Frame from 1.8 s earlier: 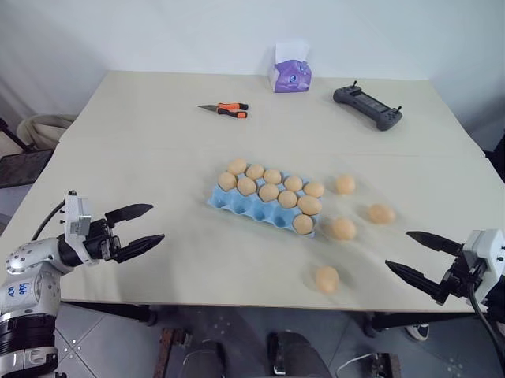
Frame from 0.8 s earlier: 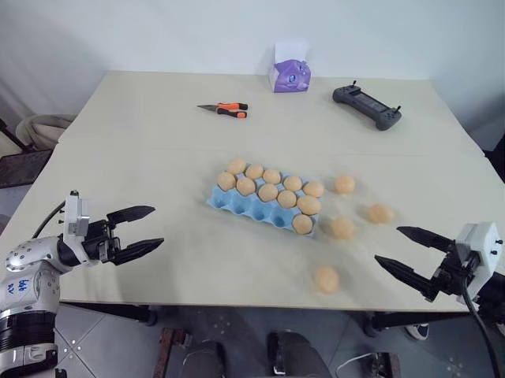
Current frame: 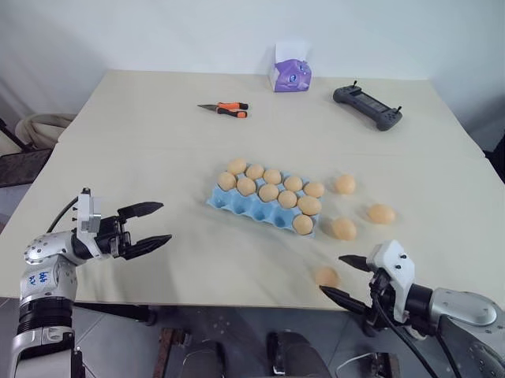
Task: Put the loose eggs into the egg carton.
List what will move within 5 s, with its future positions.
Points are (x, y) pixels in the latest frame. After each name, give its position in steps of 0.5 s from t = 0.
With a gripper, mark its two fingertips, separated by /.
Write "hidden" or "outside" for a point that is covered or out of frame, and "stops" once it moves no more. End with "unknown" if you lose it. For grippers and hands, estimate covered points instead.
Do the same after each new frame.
brown egg: (327, 280) (333, 269) (339, 258) (307, 218) (283, 210) stops
left gripper: (163, 204)/(172, 235) (164, 206)/(172, 237) (164, 207)/(173, 239) (164, 203)/(173, 235) (164, 200)/(174, 232) (164, 198)/(173, 230) (163, 195)/(173, 227) (165, 194)/(174, 225) (164, 192)/(174, 224) (166, 195)/(174, 227) (170, 193)/(176, 227)
right gripper: (339, 258)/(319, 287) (342, 255)/(324, 276) (346, 253)/(328, 265) (315, 214)/(298, 228) (287, 201)/(273, 219) (305, 205)/(288, 231) (356, 219)/(336, 248) (395, 243)/(373, 271) (378, 234)/(353, 255) (353, 220)/(327, 236) (352, 213)/(327, 224)

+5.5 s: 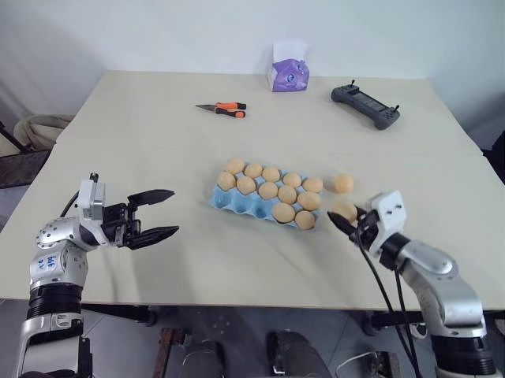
brown egg: (343, 212) (297, 193) (262, 197) (256, 199) (259, 204) (260, 206) stops
left gripper: (175, 192)/(179, 228) (179, 193)/(182, 229) (181, 195)/(183, 230) (183, 195)/(185, 230) (186, 195)/(189, 229) (191, 196)/(194, 231) (197, 199)/(198, 235) (203, 200)/(202, 239) (202, 193)/(202, 230) stops
right gripper: (350, 206)/(327, 211) (305, 186)/(281, 196) (270, 190)/(248, 202) (265, 184)/(243, 201) (269, 170)/(247, 194) (305, 168)/(280, 191) (364, 185)/(334, 201) (421, 205)/(387, 216) (428, 209)/(394, 221) (404, 204)/(373, 215) (389, 202)/(363, 209)

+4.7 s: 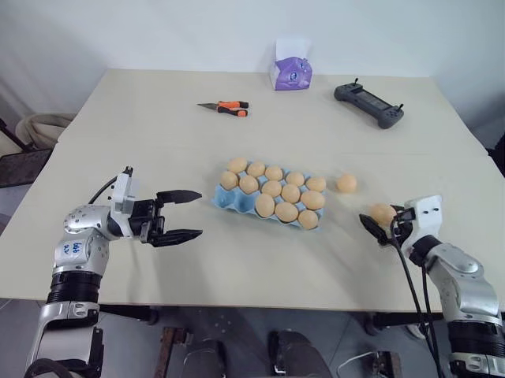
brown egg: (285, 212) (285, 212) hidden hidden hidden (284, 211) (282, 211) (280, 210) (280, 210) (278, 210) (274, 209)
brown egg: (383, 214) (382, 207) (303, 197) (242, 192) (237, 200) (241, 202) (240, 202) (238, 202) (238, 202) (234, 202) (232, 201)
brown egg: (345, 183) (345, 183) (342, 182) (339, 181) (339, 181) hidden (342, 182) (339, 181) (339, 181) (339, 177) (319, 167)
left gripper: (202, 195)/(203, 232) (202, 195)/(203, 232) (196, 196)/(197, 233) (189, 196)/(191, 233) (184, 196)/(188, 234) (184, 192)/(188, 230) (187, 186)/(191, 224) (185, 187)/(190, 224) (185, 188)/(189, 225) stops
right gripper: (388, 205)/(359, 214) (390, 201)/(365, 206) (309, 188)/(288, 201) (247, 179)/(228, 199) (245, 172)/(226, 199) (299, 150)/(275, 178) (391, 181)/(363, 203) (416, 208)/(387, 226) (355, 164)/(329, 175) (347, 170)/(322, 180) (327, 161)/(308, 169)

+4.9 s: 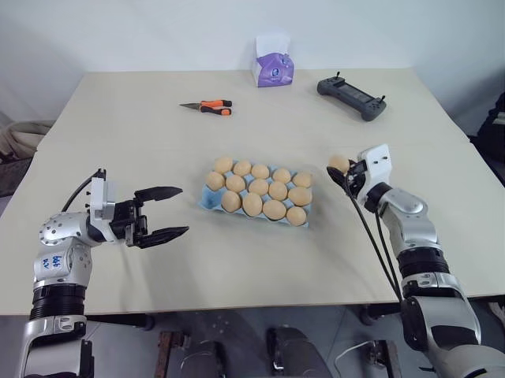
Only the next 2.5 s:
brown egg: (339, 165) (243, 173) (206, 186) (206, 194) (212, 195) (215, 195)
left gripper: (183, 190)/(189, 228) (173, 185)/(181, 223) (164, 187)/(174, 223) (160, 187)/(172, 222) (158, 182)/(171, 214) (156, 180)/(170, 210)
right gripper: (346, 160)/(327, 167) (252, 164)/(233, 178) (214, 179)/(196, 194) (212, 174)/(194, 199) (294, 176)/(277, 204) (367, 193)/(352, 221)

